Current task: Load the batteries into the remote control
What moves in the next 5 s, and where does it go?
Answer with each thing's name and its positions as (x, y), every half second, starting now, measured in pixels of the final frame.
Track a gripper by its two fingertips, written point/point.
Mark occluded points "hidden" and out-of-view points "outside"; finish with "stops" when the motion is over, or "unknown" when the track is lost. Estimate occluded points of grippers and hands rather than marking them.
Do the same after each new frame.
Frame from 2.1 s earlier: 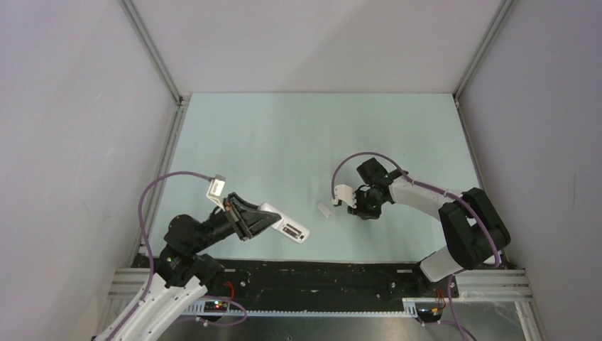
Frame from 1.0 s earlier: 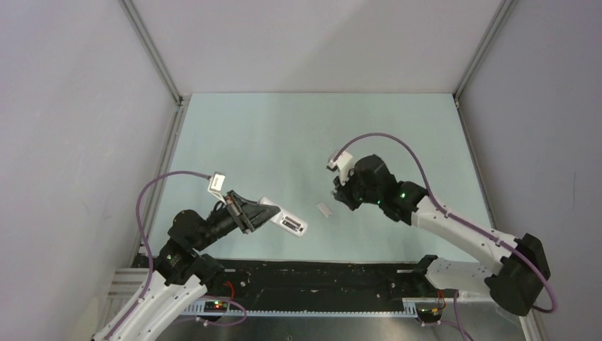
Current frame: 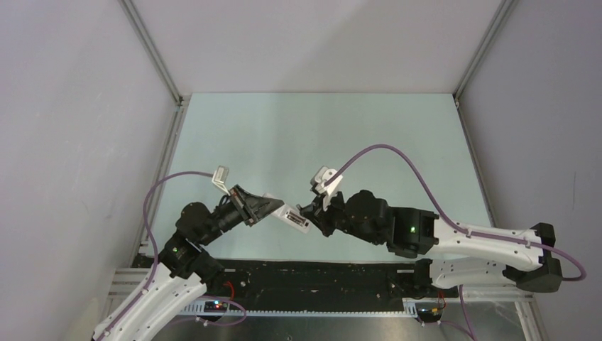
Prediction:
robot's right gripper: (302, 210)/(302, 210) (292, 212)/(292, 212) (295, 213)/(295, 213) (296, 216)/(298, 212) (295, 218)/(299, 211) (295, 217)/(301, 206) (297, 215)/(301, 207) (297, 215)/(301, 207) (296, 217)/(303, 204) (299, 216)/(306, 203) (304, 206)/(313, 200)

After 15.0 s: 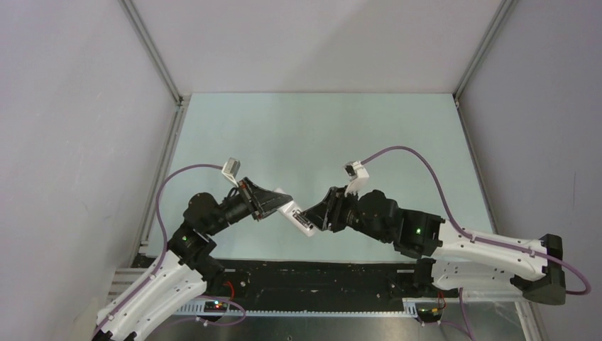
black battery: (304, 219) (302, 222) (298, 225) stops
robot's left gripper: (290, 198)/(291, 196) (289, 199)/(290, 198) (286, 203)/(286, 204) (285, 205)/(285, 207) (285, 205)/(285, 207) (285, 206)/(285, 208) (286, 205)/(286, 207) stops
robot's right gripper: (303, 213)/(312, 211) (304, 214)/(315, 209) (305, 217)/(313, 207) (294, 229)/(301, 215) (291, 228)/(295, 220) (291, 226)/(293, 222) stops

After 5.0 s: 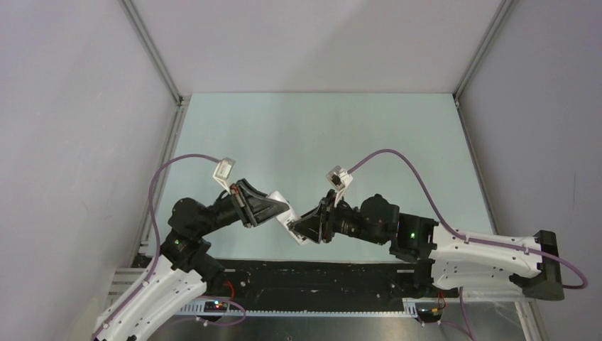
white remote control: (289, 218) (289, 217) (290, 217) (292, 218) (294, 226) (291, 229) stops
robot's left gripper: (288, 202)/(289, 204) (289, 202)/(289, 203) (289, 202)/(290, 203) (291, 204)/(291, 204) (291, 213)/(292, 212) (287, 217)/(289, 215) stops
robot's right gripper: (291, 223)/(295, 219) (293, 222)/(300, 216) (294, 222)/(300, 217) (294, 224)/(310, 211) (334, 199)/(349, 194) (333, 219)/(351, 211) (321, 220)/(337, 208) (320, 218)/(331, 210) stops

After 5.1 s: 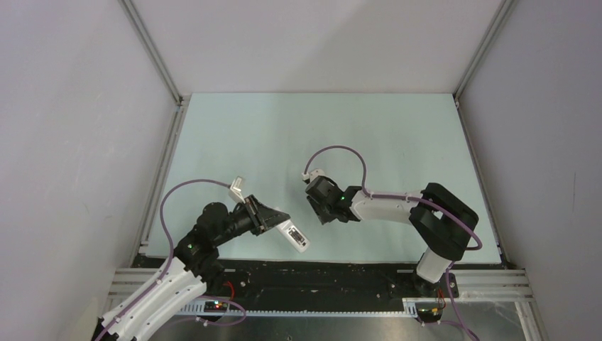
white remote control: (291, 230) (291, 230) (290, 228) (290, 225) (290, 222) (290, 218) stops
black battery: (298, 236) (298, 236) (298, 234) (298, 230) (298, 226) (299, 222) (300, 219) hidden hidden hidden hidden
robot's left gripper: (286, 216)/(288, 215) (286, 217)/(288, 215) (286, 217)/(288, 215) (286, 215)/(288, 214) (284, 204)/(285, 202) stops
robot's right gripper: (322, 216)/(330, 210) (322, 216)/(329, 212) (323, 217)/(329, 214) (334, 213)/(340, 210) (322, 218)/(328, 213) (311, 218)/(316, 213) (306, 222)/(311, 216) (303, 223)/(309, 217) (303, 223)/(308, 217) (303, 223)/(308, 217) (308, 222)/(308, 222)

